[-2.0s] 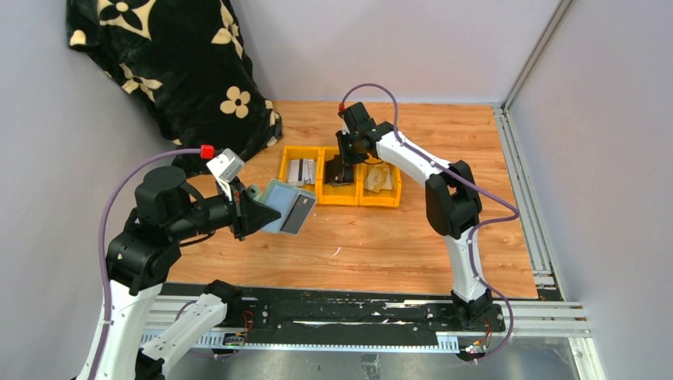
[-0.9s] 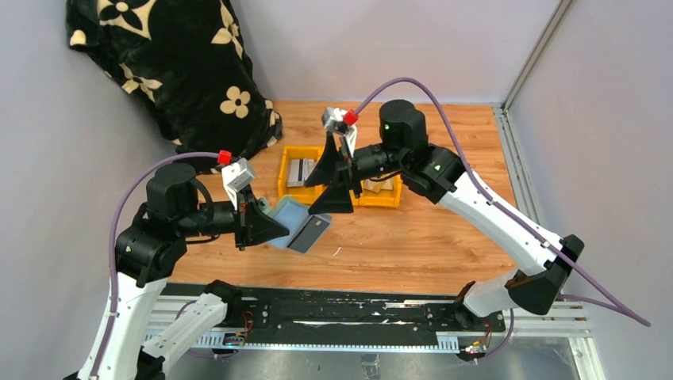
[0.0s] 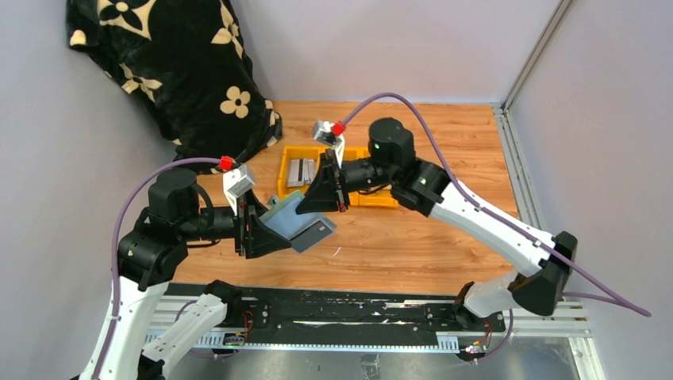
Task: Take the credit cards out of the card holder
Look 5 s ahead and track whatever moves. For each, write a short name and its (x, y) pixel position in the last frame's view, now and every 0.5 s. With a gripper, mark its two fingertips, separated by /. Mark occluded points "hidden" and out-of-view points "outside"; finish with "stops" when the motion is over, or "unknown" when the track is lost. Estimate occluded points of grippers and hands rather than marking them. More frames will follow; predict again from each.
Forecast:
light blue card holder: (298, 222) (297, 233) (296, 244) (299, 228) (296, 214) (292, 211) (289, 209) (283, 206) (278, 205) (282, 207) (287, 214)
black credit card: (312, 235) (305, 246) (301, 257) (299, 243) (291, 230) hidden hidden hidden hidden hidden hidden
robot's left gripper: (289, 230)/(292, 243) (286, 233)/(286, 233) (288, 246)/(288, 246) (285, 237)/(288, 257) (287, 232)/(289, 245) (285, 216)/(287, 220) (263, 212)/(266, 216) (247, 198)/(249, 203) (249, 200)/(252, 204) (253, 203)/(255, 207) (260, 210)/(264, 222)
robot's right gripper: (295, 209)/(295, 209) (296, 224)/(297, 209) (290, 246)/(287, 228) (301, 236)/(301, 236) (306, 207)/(306, 207) (306, 214)/(310, 191) (312, 207)/(323, 177) (304, 209)/(317, 181) (284, 205)/(296, 180) (270, 203)/(280, 188) (285, 212)/(285, 212)

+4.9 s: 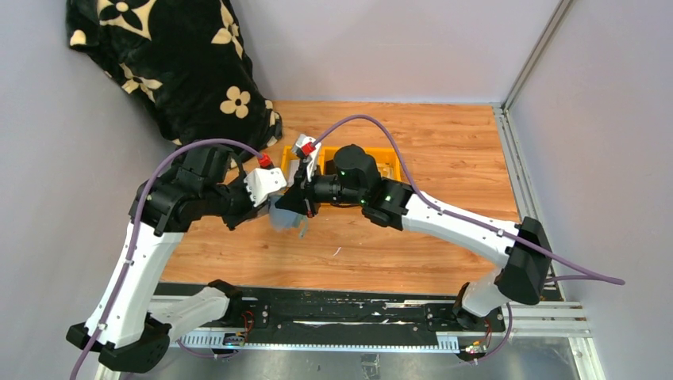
light blue card holder: (285, 212) (294, 218) (295, 218) (287, 210) (281, 208) (285, 214) (292, 222) (297, 237) (298, 237) (299, 224) (302, 218)
black credit card: hidden (282, 218) (284, 223) hidden hidden hidden (280, 220) (282, 235) (283, 240) (286, 228) (294, 220)
robot's left gripper: (256, 210)/(258, 215) (269, 216)/(274, 232) (277, 232)/(281, 250) (267, 204)/(280, 225) (268, 210)/(279, 230) (263, 214)/(266, 218) (273, 221)/(275, 226) (278, 222)/(282, 234) (283, 246)/(283, 249) (282, 222)/(284, 225) (295, 223)/(296, 225)
robot's right gripper: (276, 204)/(276, 204) (298, 213)/(298, 213) (297, 208)/(297, 208) (281, 198)/(281, 198) (278, 198)/(278, 198) (284, 207)/(284, 207) (297, 217)/(297, 217) (300, 237)/(300, 237) (307, 243)/(306, 241) (334, 190)/(340, 175) (308, 221)/(310, 211)

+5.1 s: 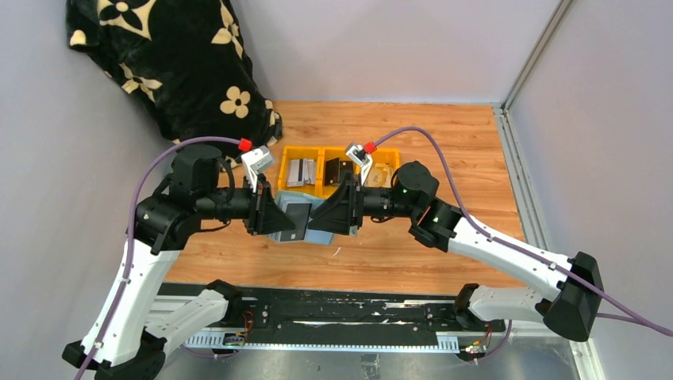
robot's left gripper: (294, 223)/(295, 225) (293, 226)/(295, 228) (298, 235)/(299, 238) (299, 230)/(299, 233) (298, 226)/(299, 228) (297, 229)/(298, 232) (298, 231)/(298, 233) (297, 224)/(299, 227) (295, 225)/(297, 229) stops
robot's right gripper: (308, 224)/(310, 215) (305, 220)/(305, 216) (306, 221)/(306, 221) (316, 224)/(316, 224) (308, 226)/(307, 220) (305, 224)/(305, 224) (316, 220)/(316, 220) (307, 223)/(306, 218) (296, 219)/(296, 219) (305, 220)/(305, 220) (308, 219)/(307, 216)

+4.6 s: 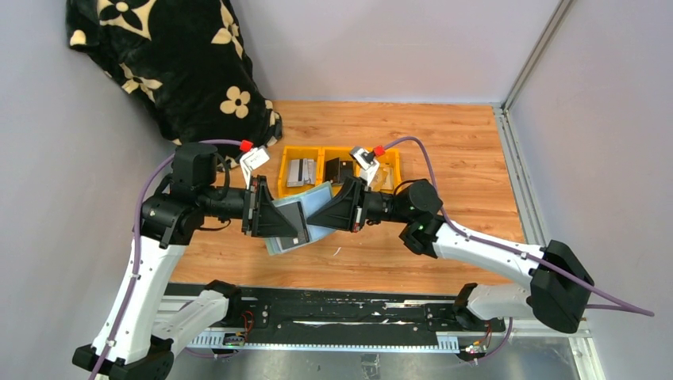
light blue card holder: (300, 218) (299, 223) (299, 227) (299, 229) (299, 227) (299, 224) (302, 220) (289, 205) (281, 209) (279, 217) (282, 222)
black credit card: (291, 225) (289, 228) (286, 232) (289, 232) (298, 227) (306, 223) (304, 222) (338, 190) (341, 173) stops
robot's left gripper: (297, 231)/(297, 234) (297, 231)/(297, 234) (296, 233)/(297, 236) (298, 237)/(298, 240) (299, 233)/(299, 236) (299, 233)/(299, 235) (300, 226)/(300, 229) (291, 210)/(293, 212) (277, 214)/(279, 217) (276, 221)/(278, 225) (275, 225)/(276, 229)
robot's right gripper: (308, 219)/(308, 219) (304, 219)/(302, 215) (297, 220)/(297, 220) (292, 231)/(292, 231) (308, 218)/(308, 218) (314, 214)/(315, 213) (306, 216)/(306, 216) (341, 189)/(341, 189) (336, 161)/(336, 161) (335, 160)/(342, 160) (326, 132)/(340, 118)

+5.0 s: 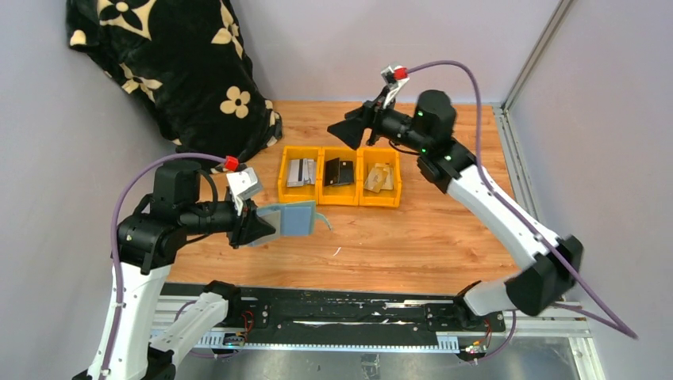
light blue card holder: (282, 223) (287, 222) (291, 221) (308, 218) (301, 221) (296, 218) (300, 216) (288, 221) (283, 219) (278, 221) (283, 230)
robot's left gripper: (275, 224)/(277, 229) (272, 228)/(274, 233) (270, 226)/(273, 235) (276, 244)/(278, 255) (276, 227)/(281, 258) (278, 218)/(283, 242) (276, 217)/(279, 228) (278, 216)/(281, 226) (274, 222)/(274, 223) (266, 216)/(266, 217) (275, 231)/(275, 233)
robot's right gripper: (327, 130)/(342, 118) (289, 232)/(290, 201) (283, 217)/(283, 217) (312, 214)/(312, 214) (312, 223)/(312, 223) (308, 215)/(308, 215) (314, 215)/(314, 215) (300, 222)/(300, 222) (295, 236)/(310, 210) (297, 216)/(317, 189) (288, 236)/(293, 211)

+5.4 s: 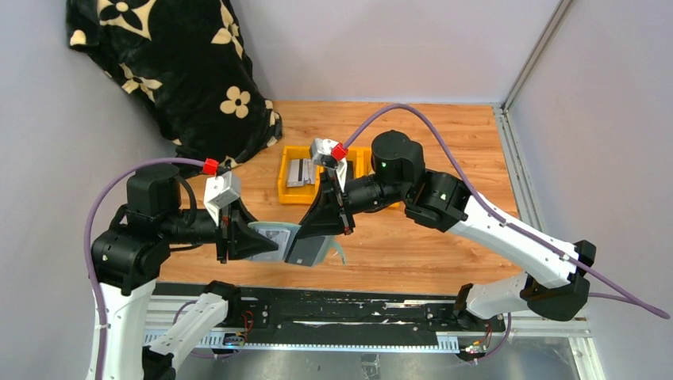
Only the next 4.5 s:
light blue card holder: (291, 242) (291, 252) (290, 252) (285, 235) (282, 224) (281, 230) (281, 235) (285, 233) stops
silver credit card: (271, 245) (273, 254) (273, 254) (275, 238) (276, 227) (274, 233) (273, 238) (286, 237) (287, 233) (301, 233)
robot's left gripper: (279, 239)/(279, 246) (284, 247)/(281, 260) (281, 258)/(281, 260) (284, 228)/(285, 229) (282, 228)/(283, 229) (283, 232)/(283, 234) (284, 235)/(285, 244) (287, 238)/(287, 241) (287, 233)/(287, 235) (286, 232)/(287, 234)
robot's right gripper: (296, 235)/(296, 235) (301, 249)/(301, 249) (299, 244)/(299, 244) (310, 221)/(312, 200) (290, 238)/(292, 227) (286, 237)/(286, 230) (284, 233)/(284, 233) (299, 232)/(299, 232) (293, 233)/(292, 227) (298, 229)/(298, 229)

